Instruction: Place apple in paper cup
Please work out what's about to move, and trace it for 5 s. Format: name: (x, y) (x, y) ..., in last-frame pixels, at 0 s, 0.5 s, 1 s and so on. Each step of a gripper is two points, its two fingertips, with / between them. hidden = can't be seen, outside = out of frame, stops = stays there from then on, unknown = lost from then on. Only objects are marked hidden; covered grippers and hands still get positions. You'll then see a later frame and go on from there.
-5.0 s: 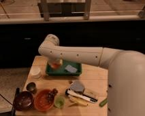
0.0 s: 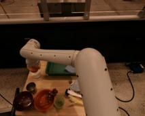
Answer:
red apple: (34, 68) (34, 68) (35, 68) (35, 68) (35, 68) (36, 68) (36, 68) (37, 68) (37, 68) stops
robot's right gripper: (35, 69)/(33, 69) (35, 70)/(33, 70) (36, 70)/(34, 70) (36, 70)/(34, 70) (36, 70)/(34, 70) (36, 70)/(34, 70) (36, 70)/(34, 70) (36, 70)/(34, 70) (37, 70)/(35, 70) stops

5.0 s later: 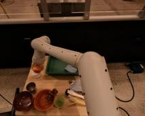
robot's right gripper: (38, 70)/(36, 70) (38, 70)/(36, 70) (38, 70)/(37, 70) (39, 70)/(37, 70) (39, 70)/(37, 70) (39, 70)/(38, 69) (40, 70)/(38, 69) stops

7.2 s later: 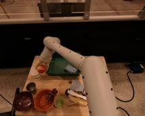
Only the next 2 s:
red apple: (42, 68) (40, 67) (38, 66) (36, 65) (36, 65)
robot's right gripper: (41, 71)/(39, 70) (38, 69)/(37, 68) (37, 68)/(34, 67) (41, 68)/(29, 67) (43, 69)/(27, 66)

